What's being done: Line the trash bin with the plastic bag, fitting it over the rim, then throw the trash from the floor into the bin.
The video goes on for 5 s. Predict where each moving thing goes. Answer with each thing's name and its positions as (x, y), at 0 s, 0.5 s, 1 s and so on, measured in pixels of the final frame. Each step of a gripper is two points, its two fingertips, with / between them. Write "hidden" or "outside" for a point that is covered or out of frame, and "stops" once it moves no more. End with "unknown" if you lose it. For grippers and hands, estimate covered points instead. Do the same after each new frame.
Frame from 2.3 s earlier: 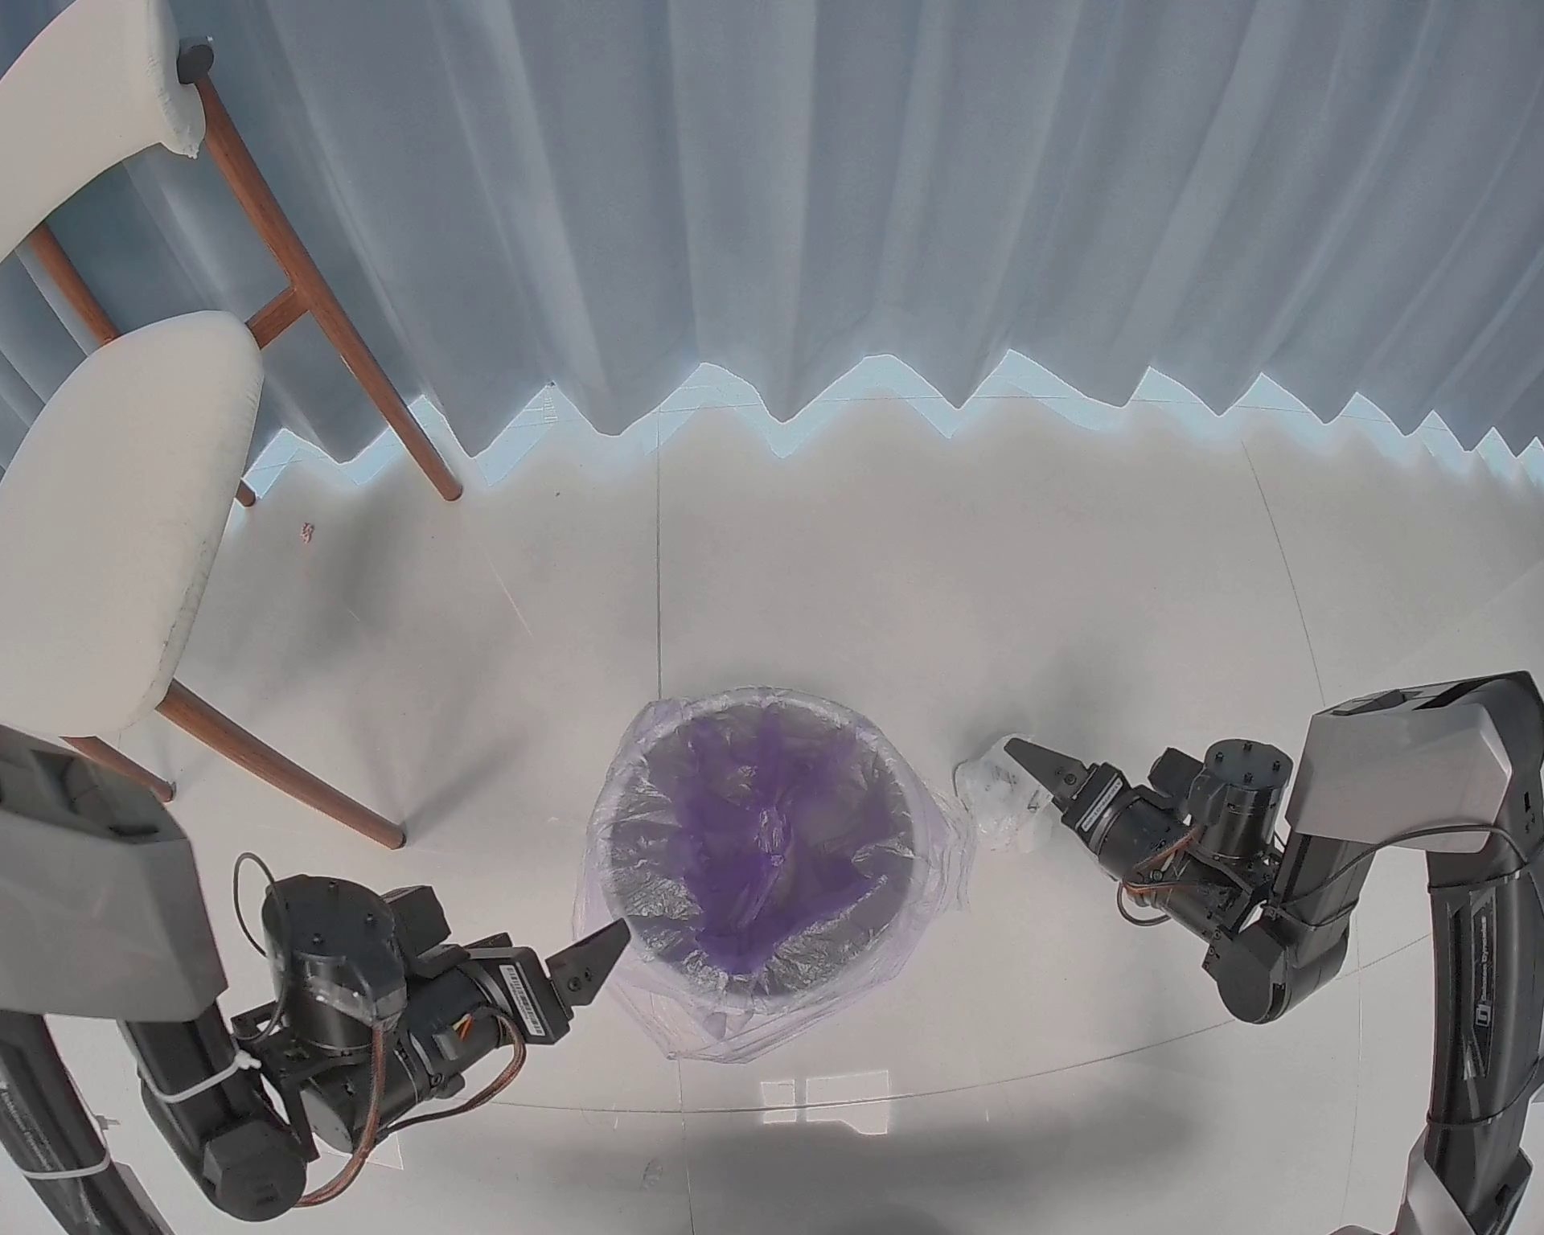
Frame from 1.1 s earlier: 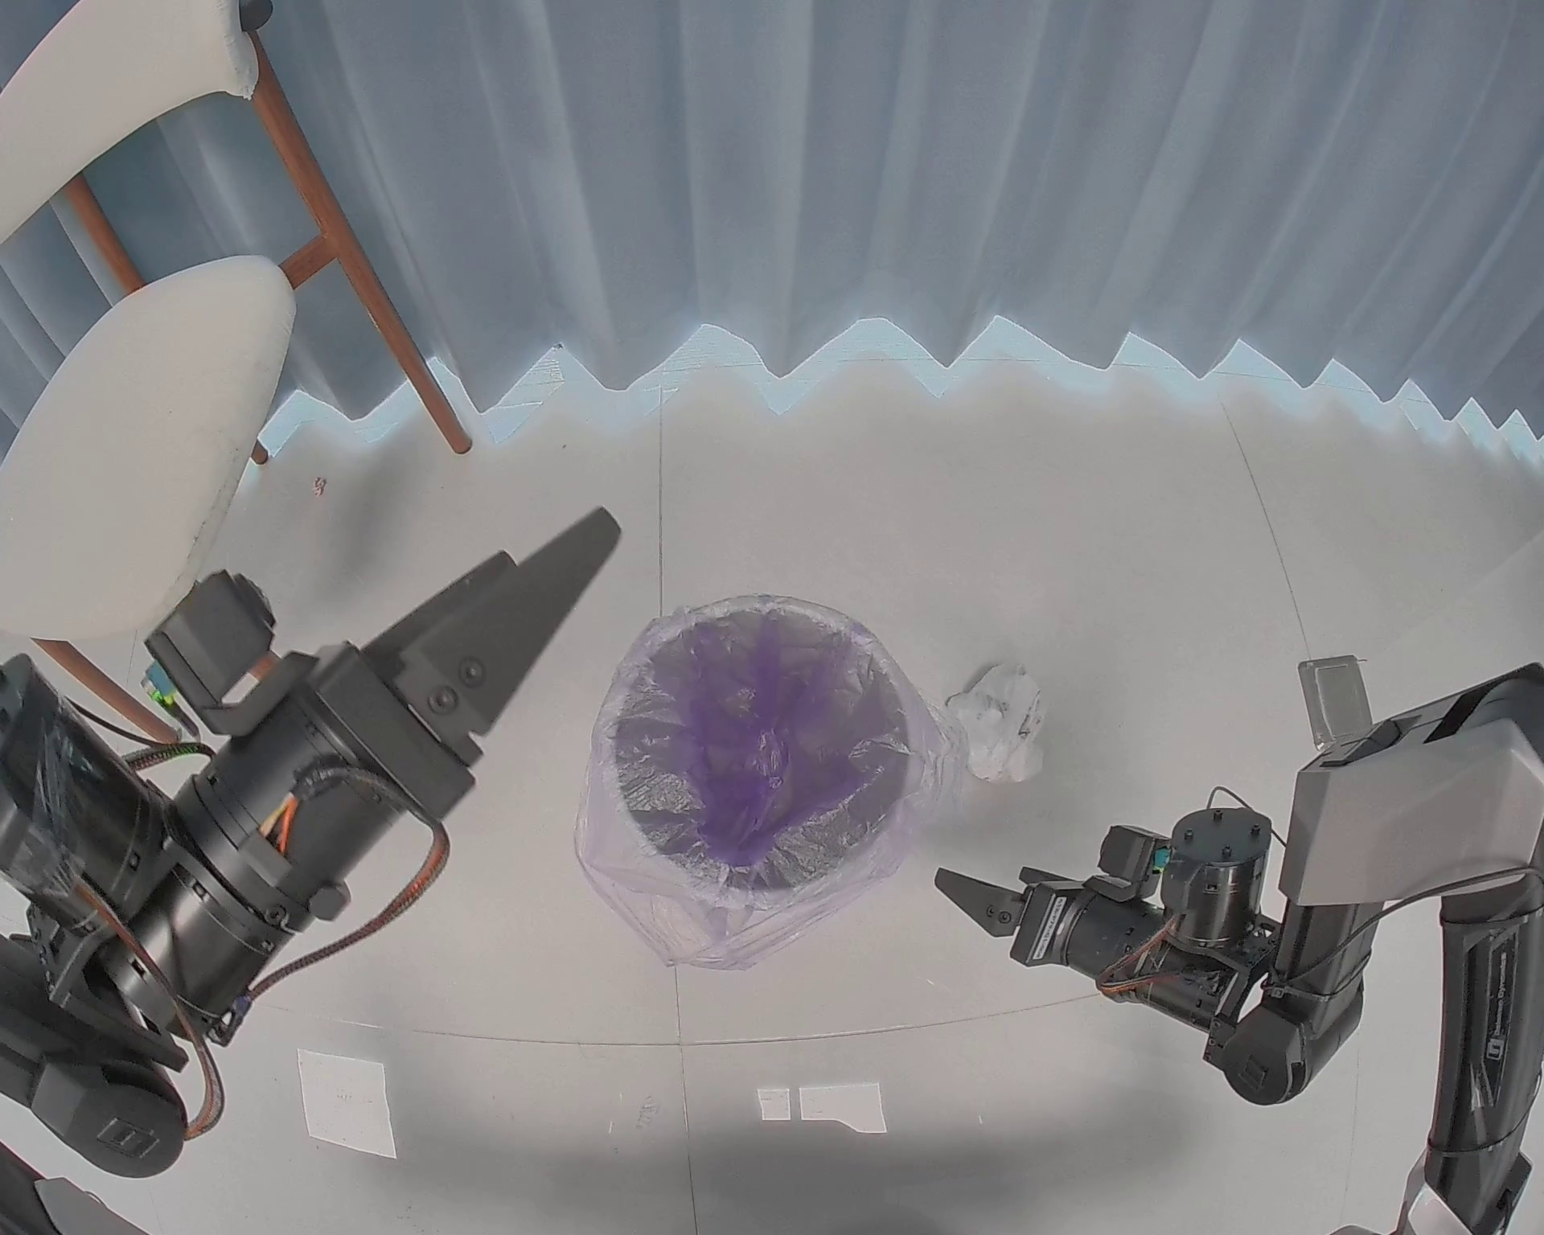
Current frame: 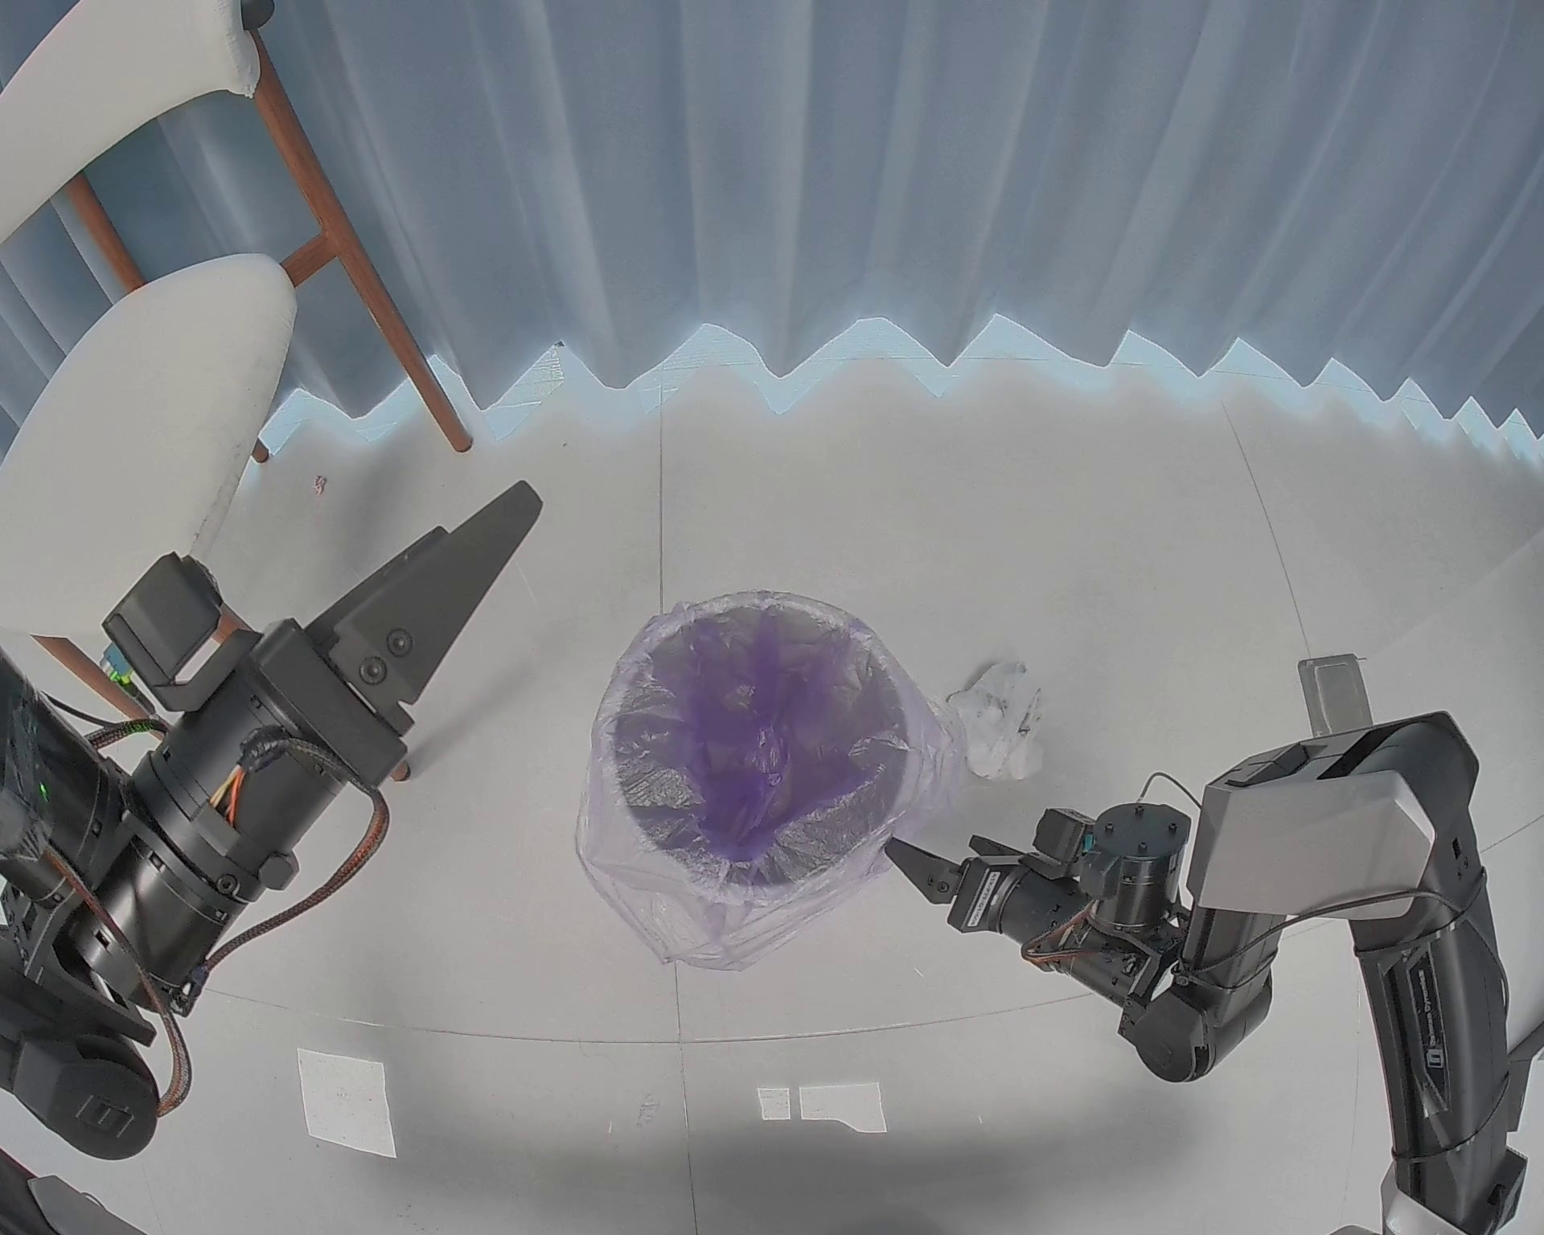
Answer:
robot's left gripper: (443, 538)/(524, 502) (444, 548)/(525, 514) (444, 552)/(527, 519) (444, 554)/(542, 545) (452, 570)/(559, 576) (457, 587)/(565, 598) (477, 607)/(592, 632) (483, 621)/(600, 652) (488, 637)/(606, 672) (495, 654)/(613, 692) (493, 654)/(612, 693)
robot's right gripper: (891, 851)/(971, 851) (878, 842)/(957, 843) (879, 862)/(956, 864) (932, 929)/(1014, 931) (881, 850)/(963, 855) (848, 858)/(930, 862) (852, 887)/(934, 887) (865, 884)/(946, 886) (863, 860)/(942, 869) (867, 831)/(945, 847) (893, 847)/(969, 866)

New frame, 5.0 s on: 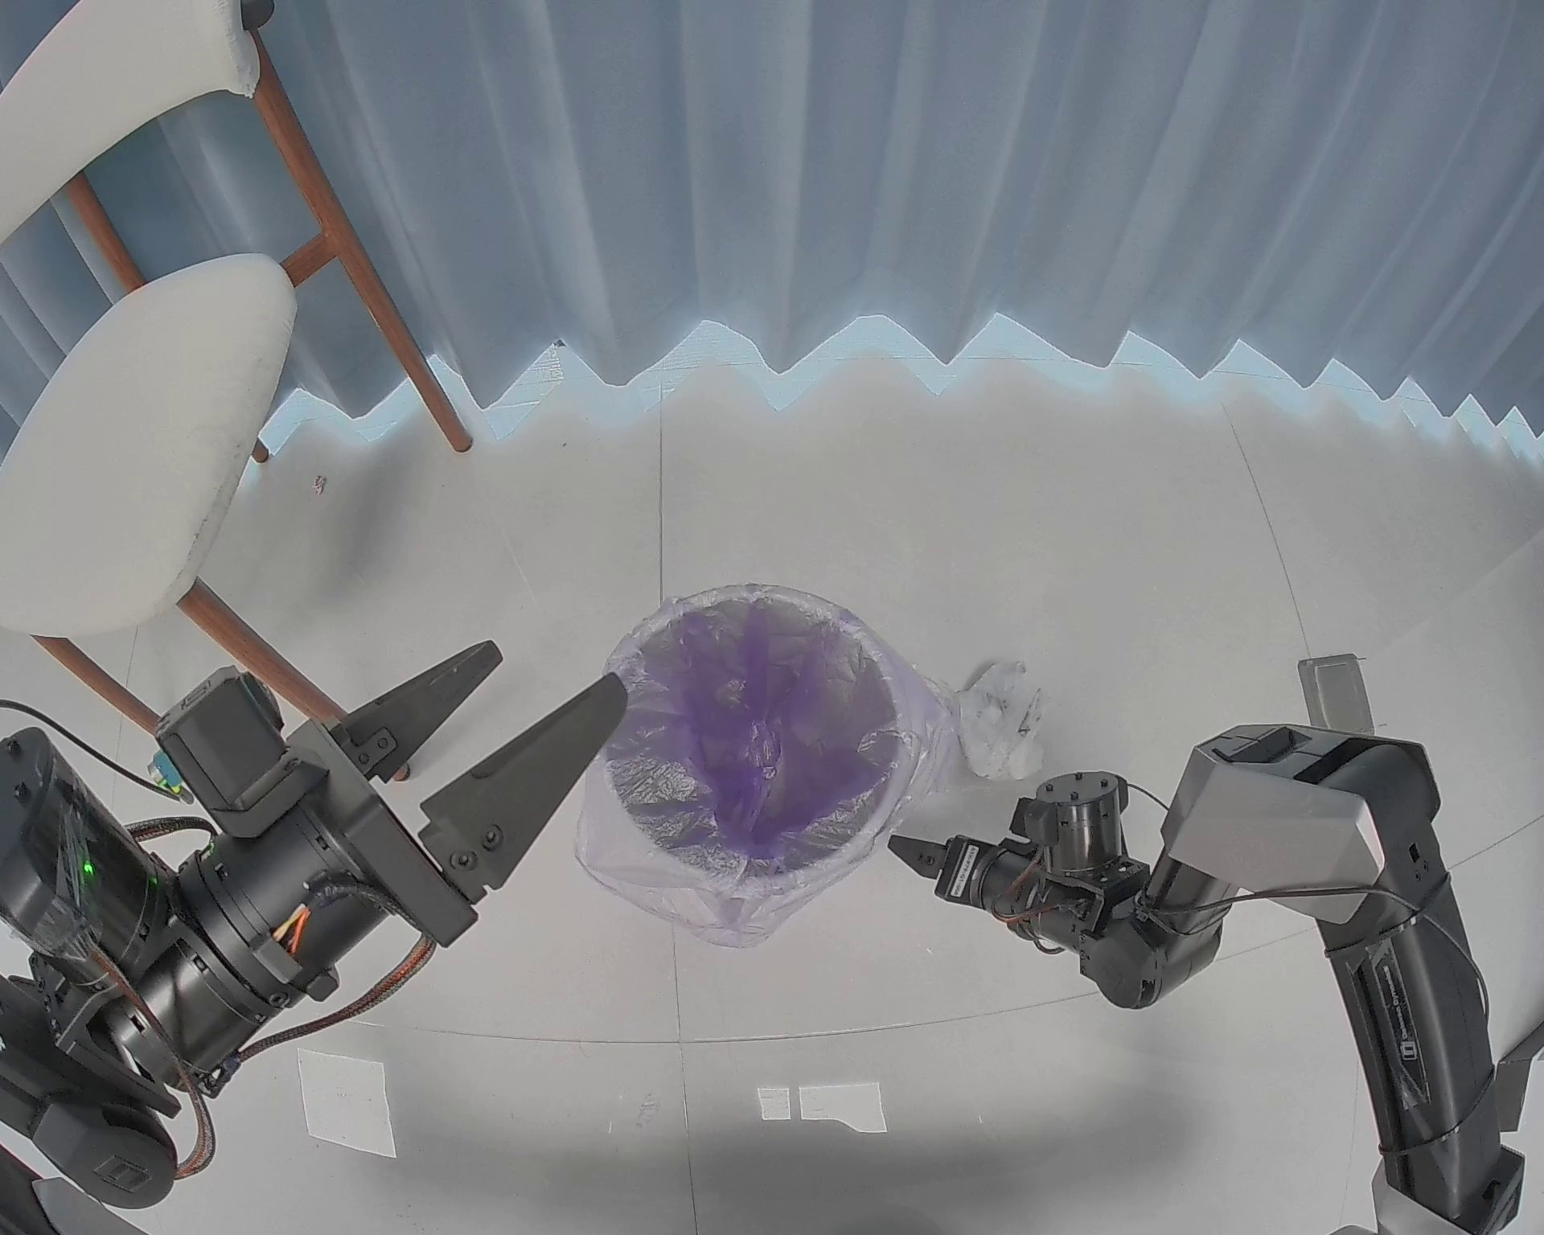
robot's left gripper: (493, 654)/(612, 693) (492, 651)/(617, 701) (493, 655)/(618, 707) (493, 659)/(619, 710) (492, 656)/(618, 707) (489, 658)/(614, 708) (488, 654)/(616, 709) (493, 655)/(623, 715) (502, 670)/(633, 735) stops
robot's right gripper: (893, 847)/(969, 866) (852, 928)/(934, 930) (765, 928)/(850, 922) (739, 930)/(826, 926) (742, 946)/(831, 949) (744, 951)/(837, 957) (754, 932)/(853, 942) (810, 969)/(902, 970) (960, 769)/(1028, 794) (939, 720)/(1004, 746) (942, 757)/(950, 760)

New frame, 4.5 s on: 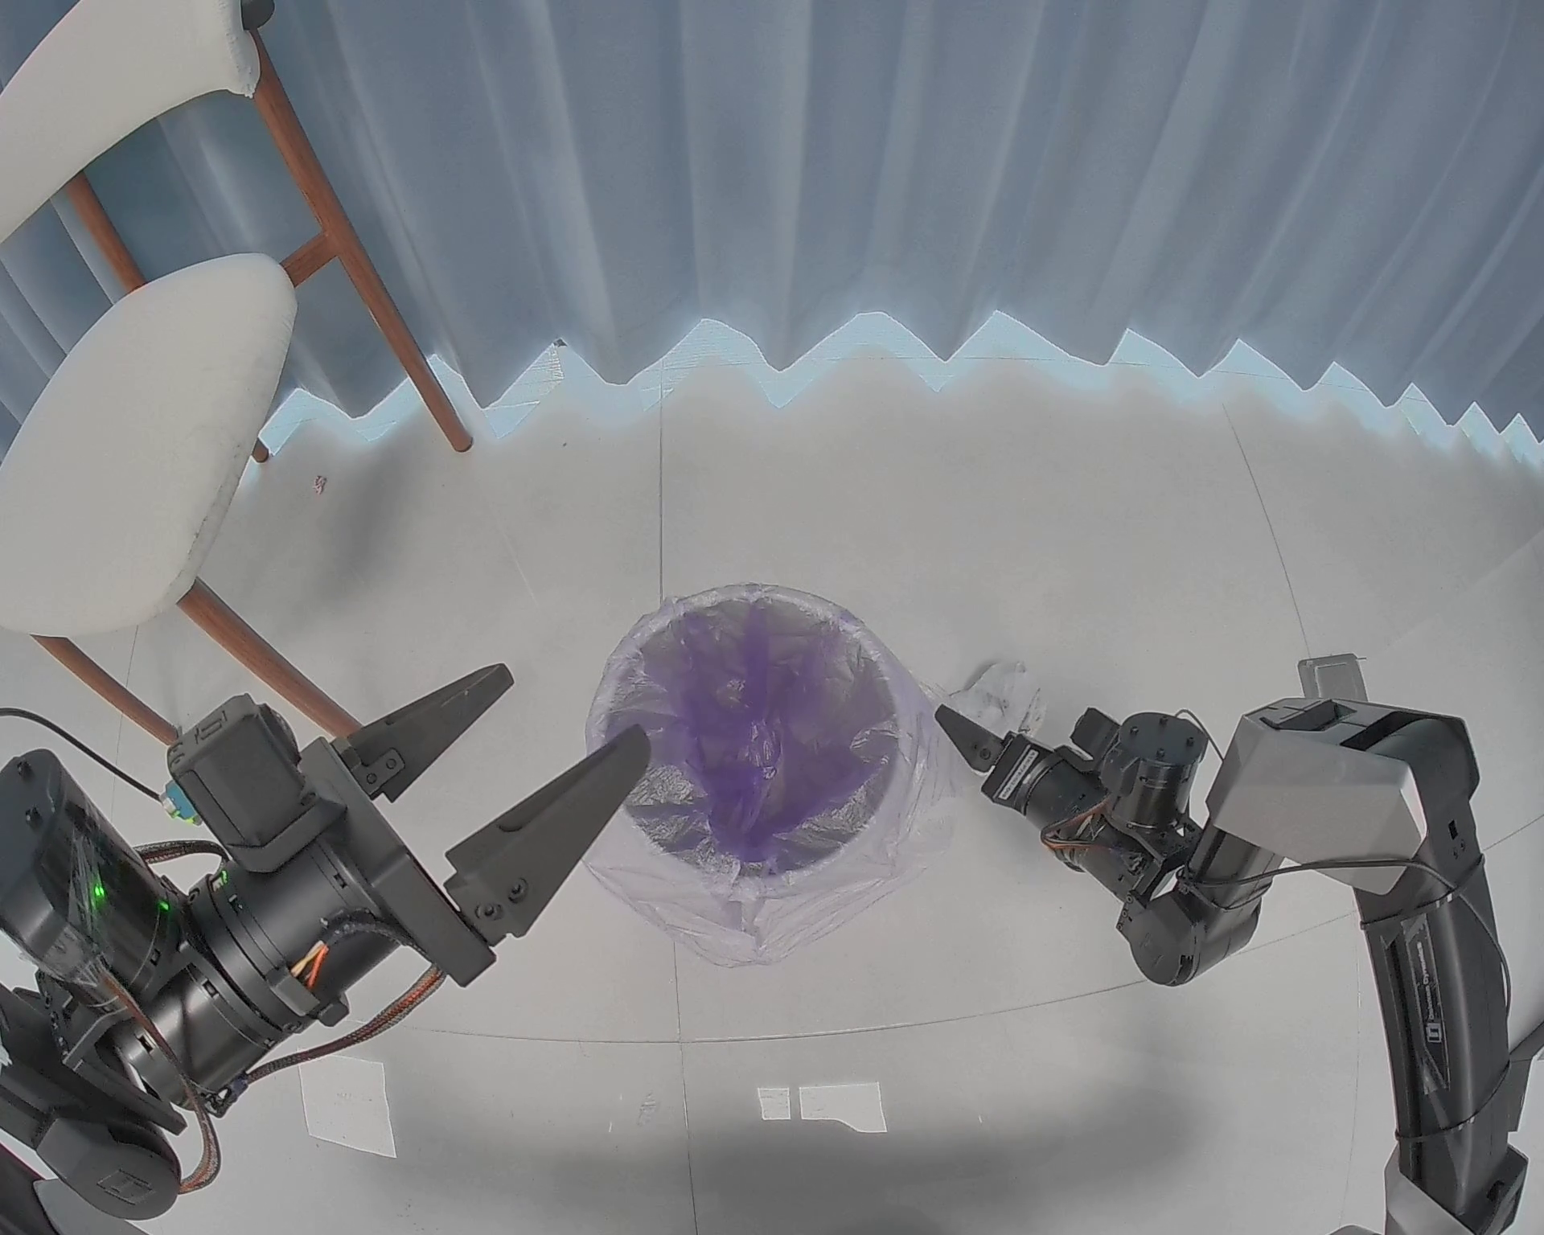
robot's left gripper: (505, 678)/(636, 744) (505, 680)/(636, 746) (508, 696)/(639, 765) (510, 698)/(641, 768) (509, 699)/(641, 769) (476, 624)/(572, 702) (464, 602)/(514, 635) (486, 710)/(546, 850) (458, 729)/(551, 889) (458, 739)/(568, 911) (464, 773)/(576, 955)
robot's right gripper: (939, 720)/(1004, 746) (942, 757)/(950, 760) (925, 776)/(929, 777) (914, 788)/(918, 789) (892, 783)/(959, 799) (931, 766)/(1000, 784) (960, 698)/(1005, 744) (996, 665)/(1042, 712) (1046, 649)/(1115, 671) (1034, 689)/(1112, 692) (1015, 691)/(1090, 692)

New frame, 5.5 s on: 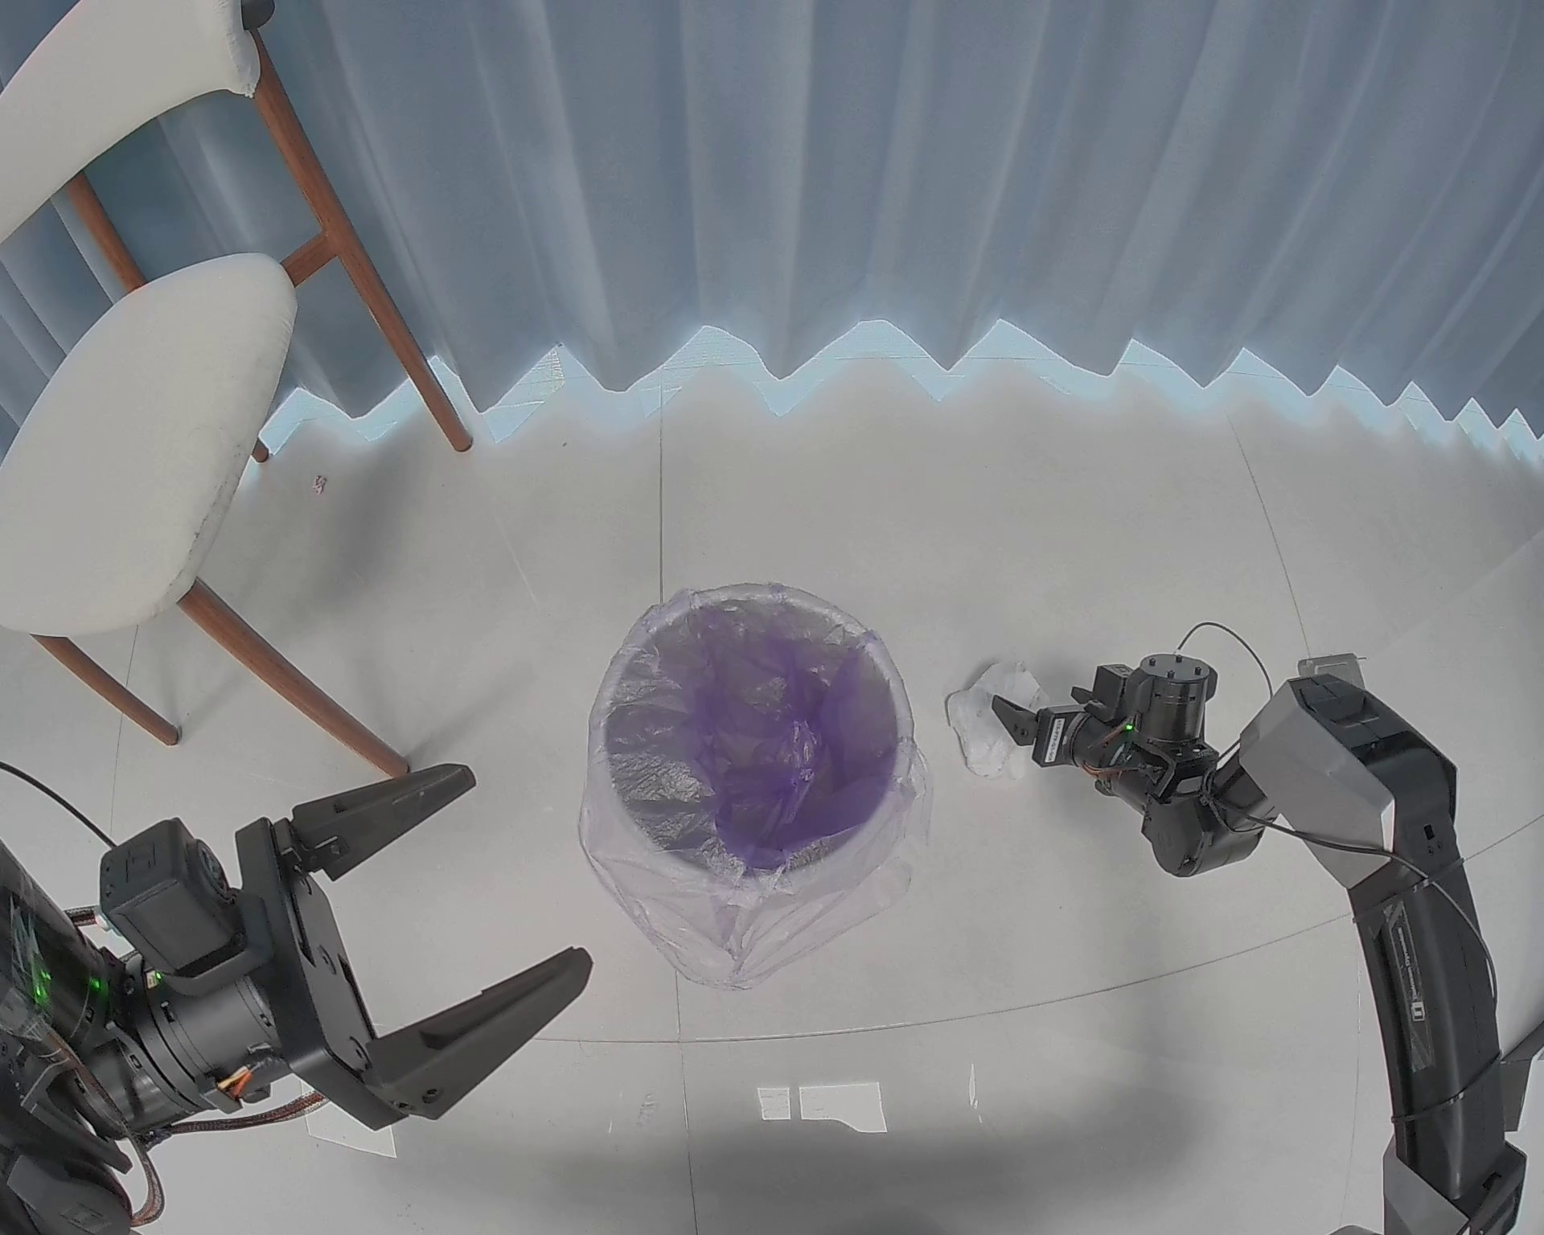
crumpled white paper: (996, 719) (1000, 717) (1009, 713) (1024, 715) (1042, 733) (1068, 756) (1094, 779) (1131, 801) (1173, 814) (1187, 829) (1160, 853)
robot's left gripper: (466, 780)/(577, 961) (469, 787)/(580, 967) (477, 803)/(590, 982) (482, 814)/(594, 992) (490, 820)/(602, 1001) stops
robot's right gripper: (996, 707)/(1071, 700) (983, 706)/(1057, 697) (1016, 707)/(1023, 706) (1032, 709)/(1039, 708) (1053, 721)/(1060, 720) (1077, 743)/(1083, 742) (1105, 765)/(1112, 763) (1139, 793)/(1146, 792) (1187, 800)/(1194, 798) (1208, 819)/(1215, 817) (1179, 837)/(1186, 832)

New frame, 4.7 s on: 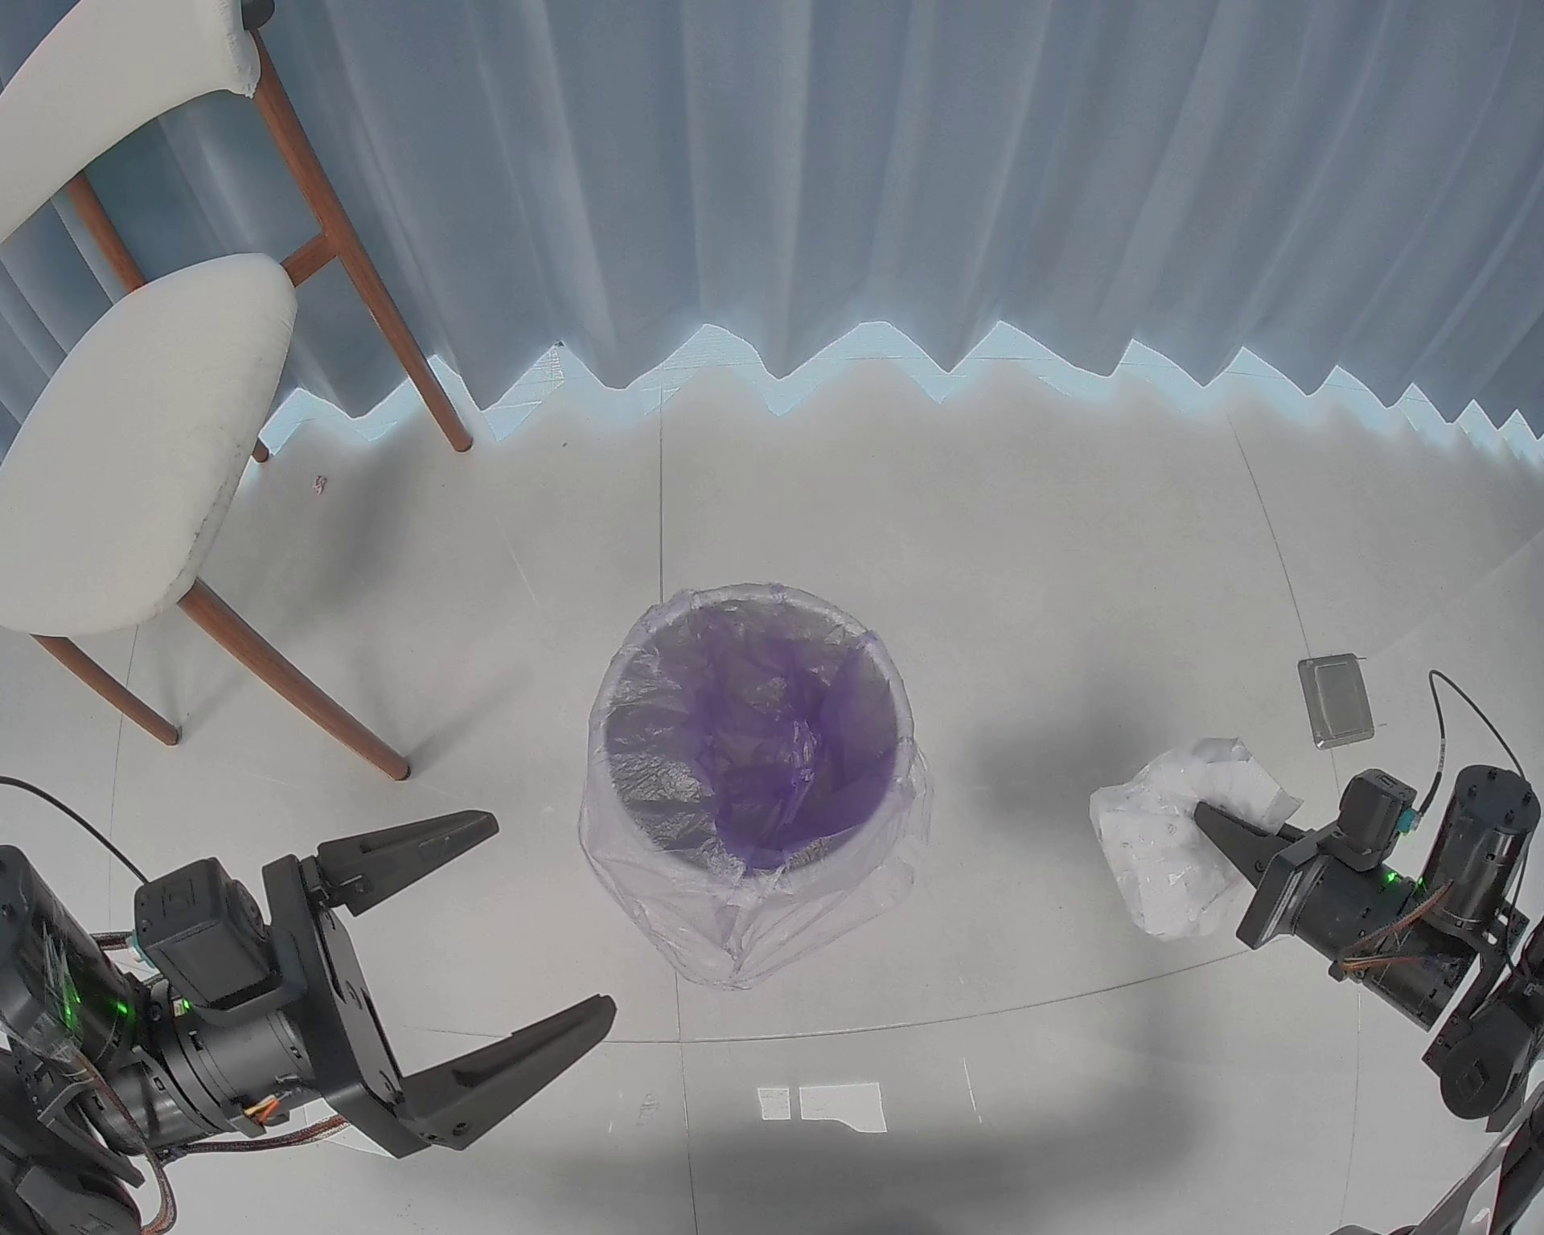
crumpled white paper: (1185, 835) (1143, 866) (1051, 881) (924, 831) (839, 756) (801, 700) (794, 673) (787, 721) (787, 735) stops
robot's right gripper: (1198, 823)/(1206, 821) (1155, 852)/(1162, 847) (1071, 873)/(1079, 867) (934, 813)/(943, 809) (851, 746)/(860, 742) (814, 687)/(823, 685) (808, 659)/(817, 656) (780, 673)/(852, 654) (770, 679)/(867, 654) (810, 700)/(910, 670) (879, 727)/(981, 692)

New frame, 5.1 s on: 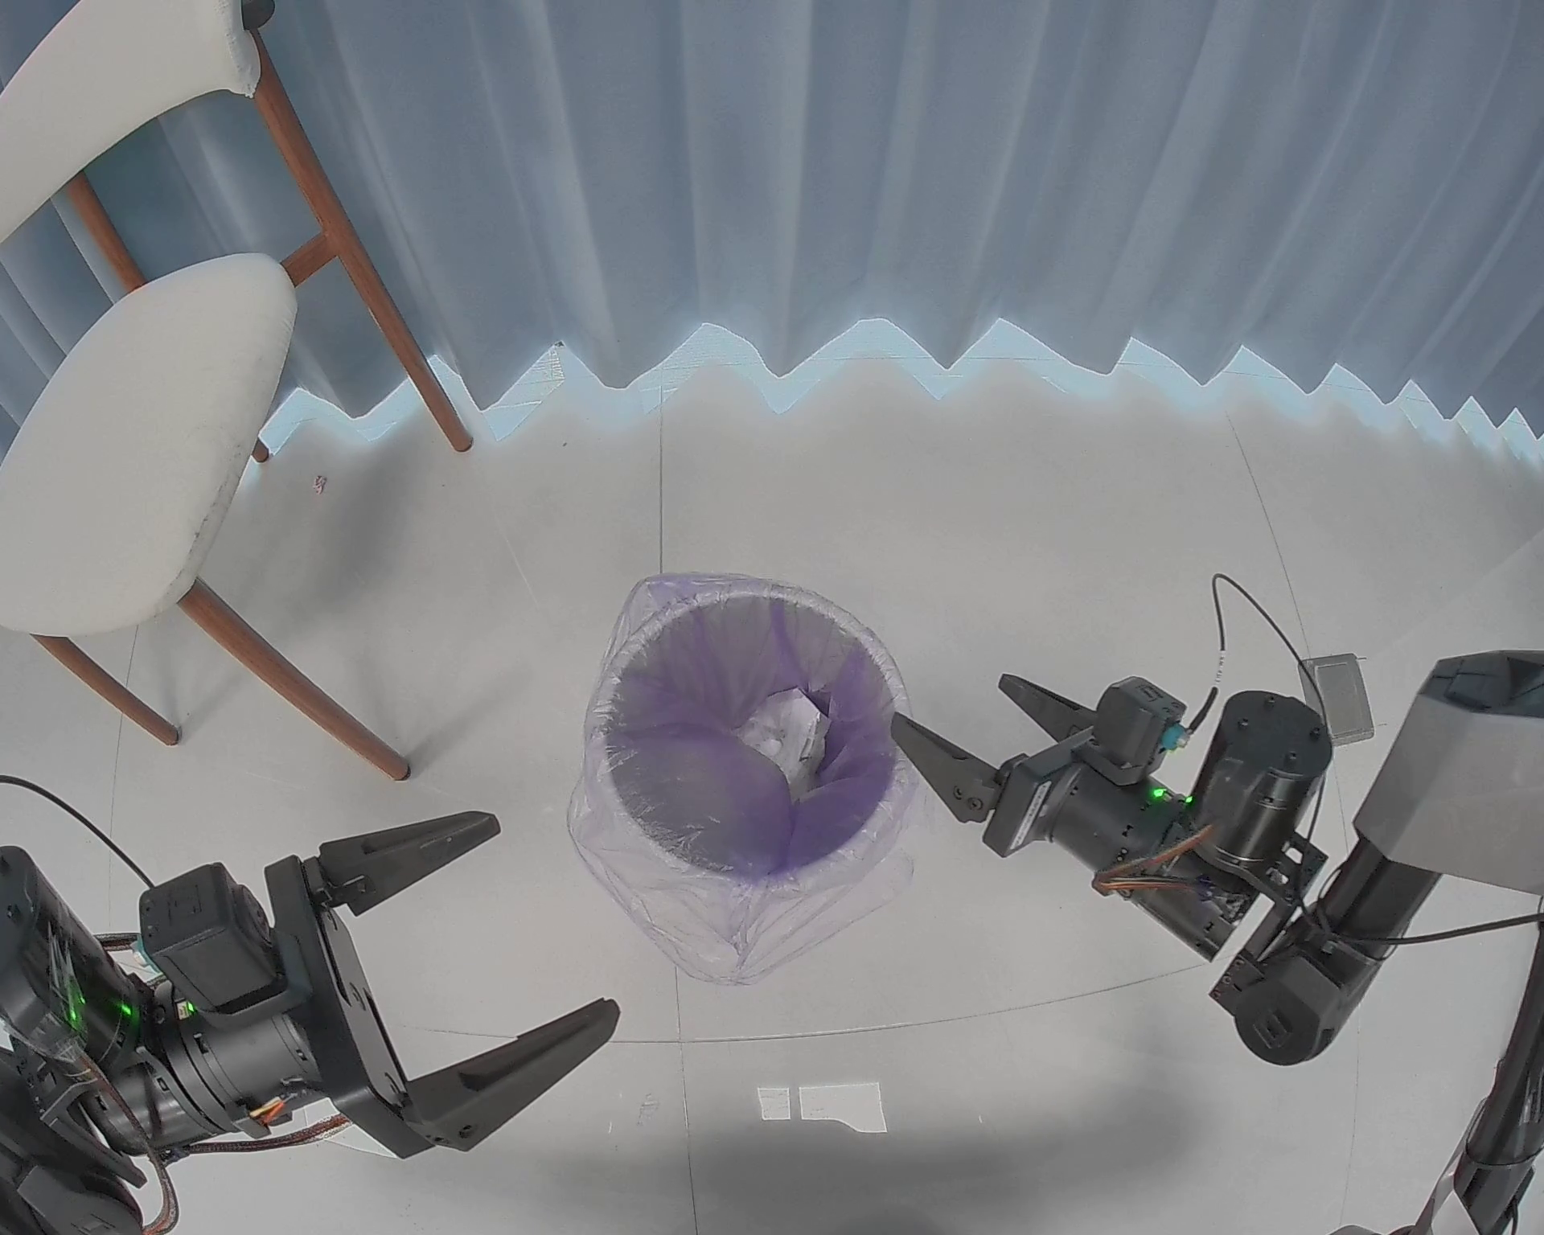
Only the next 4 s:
robot's left gripper: (493, 828)/(607, 1011) (489, 825)/(604, 1010) (427, 793)/(545, 951) (262, 877)/(367, 998) (124, 918)/(225, 999) (121, 1035)/(229, 1112) (109, 1048)/(218, 1128) (63, 1039)/(165, 1081) (73, 1040)/(177, 1091)
robot's right gripper: (899, 733)/(1001, 696) (1014, 772)/(1110, 722) (1211, 764)/(1285, 718) (1338, 742)/(1402, 713) (1418, 865)/(1472, 820) (1448, 966)/(1510, 897) (1417, 1062)/(1491, 987) (1435, 1046)/(1512, 974) (1431, 1062)/(1510, 986)

